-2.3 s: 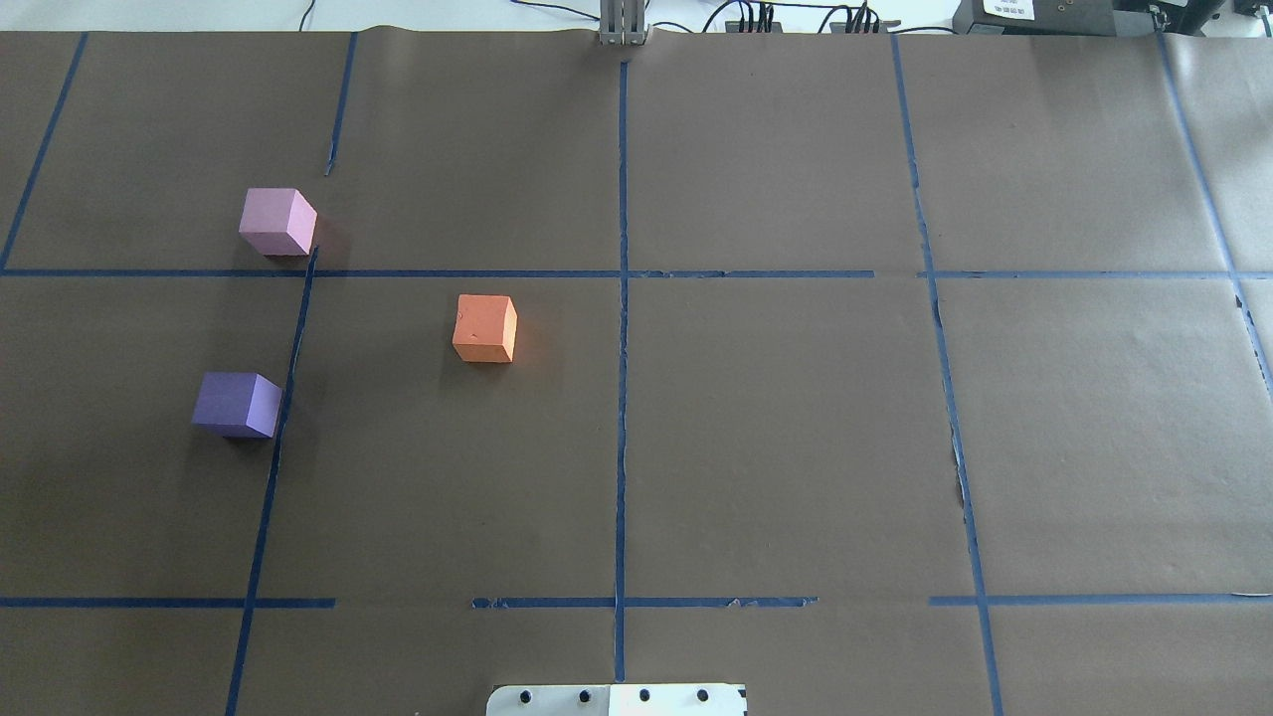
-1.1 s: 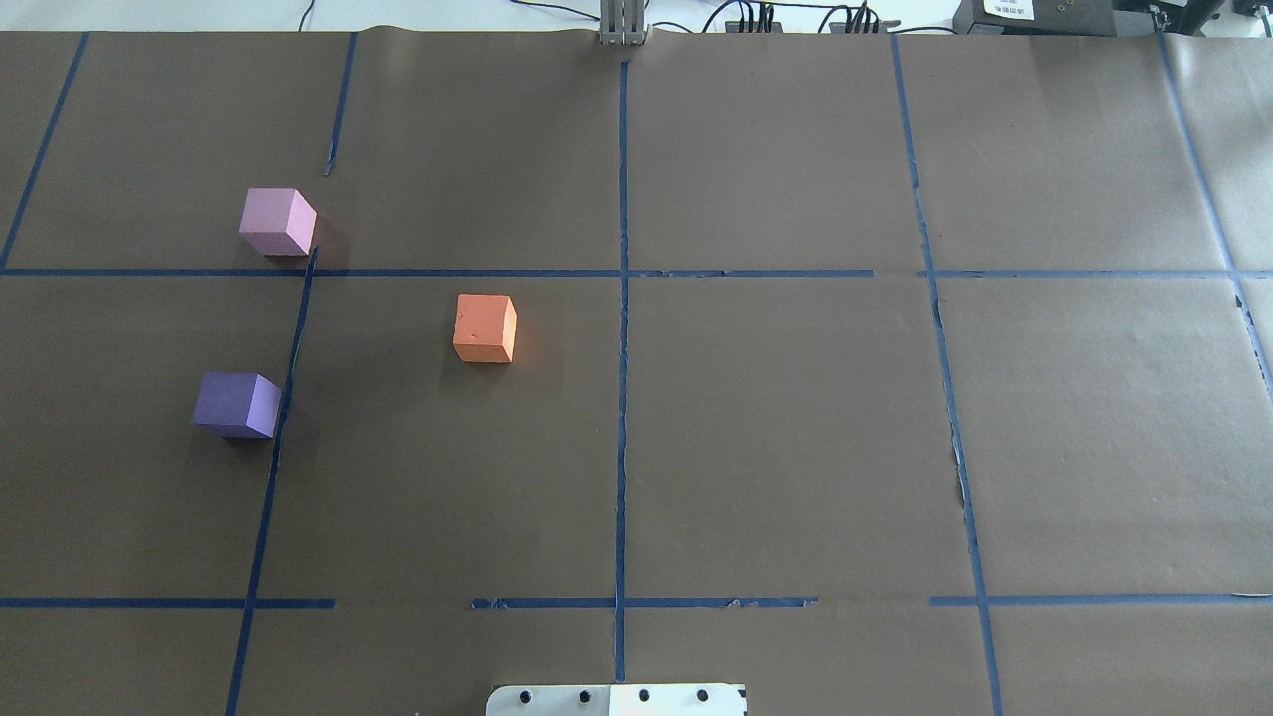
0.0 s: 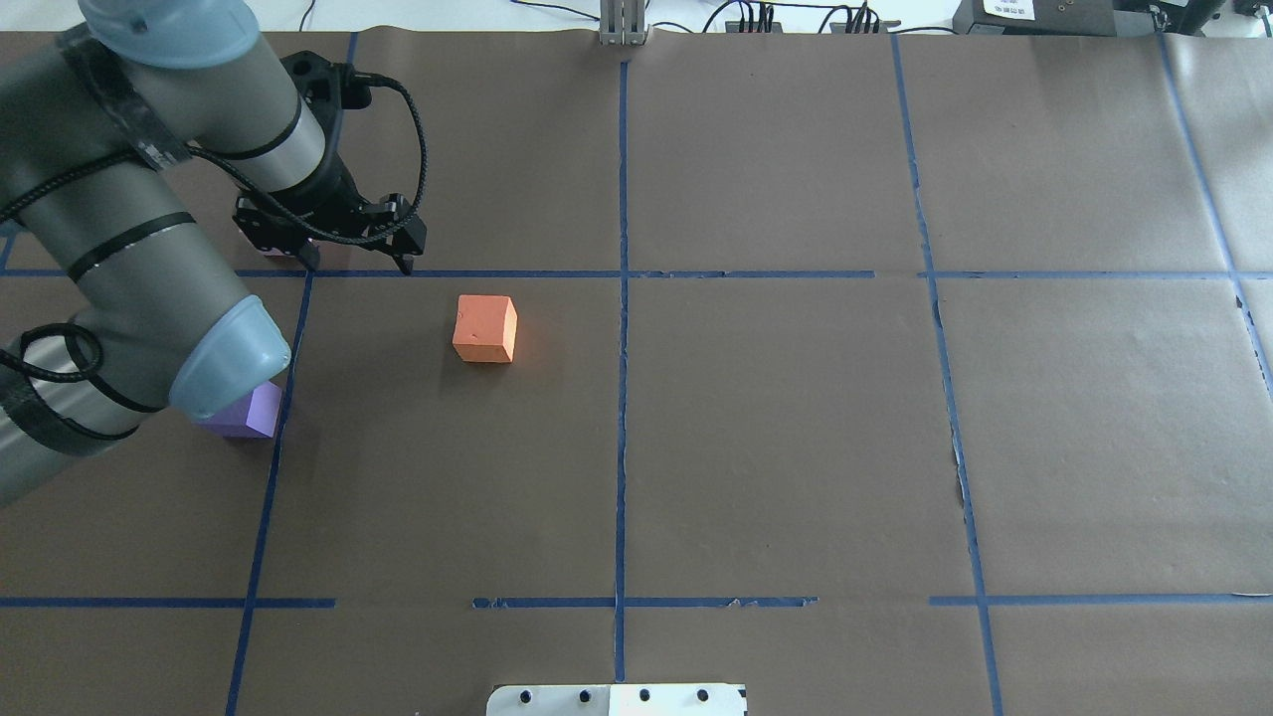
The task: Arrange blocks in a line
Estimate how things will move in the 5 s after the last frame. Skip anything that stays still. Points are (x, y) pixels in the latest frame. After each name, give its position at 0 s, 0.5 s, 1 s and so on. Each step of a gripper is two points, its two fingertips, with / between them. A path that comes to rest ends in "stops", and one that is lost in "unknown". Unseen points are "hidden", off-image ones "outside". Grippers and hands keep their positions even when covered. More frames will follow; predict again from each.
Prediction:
orange cube: (485, 328) (485, 328) (485, 328) (485, 328) (485, 328) (482, 325) (457, 295) (379, 286) (296, 283) (279, 289) (263, 294)
robot's left gripper: (318, 263)/(404, 267) (410, 323)/(488, 319) (427, 329)/(502, 326) (442, 324)/(515, 321) (449, 328)/(520, 326) (461, 338)/(513, 337) (446, 306)/(493, 305) (348, 288)/(397, 288) (270, 295)/(315, 294) (238, 301)/(281, 301) (234, 304)/(276, 303)

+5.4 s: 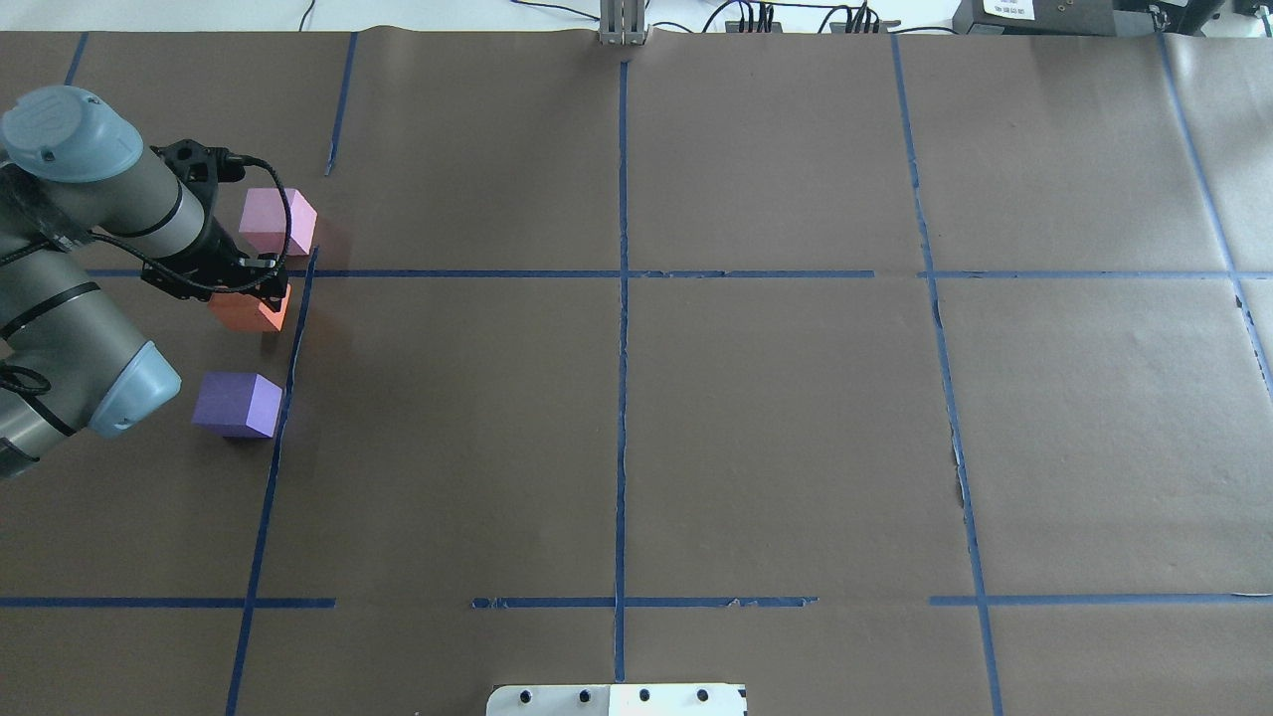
robot's left gripper: (230, 307)/(274, 307) (210, 302)/(284, 304) (182, 247)/(260, 248) (31, 158)/(122, 168) outside outside outside stops

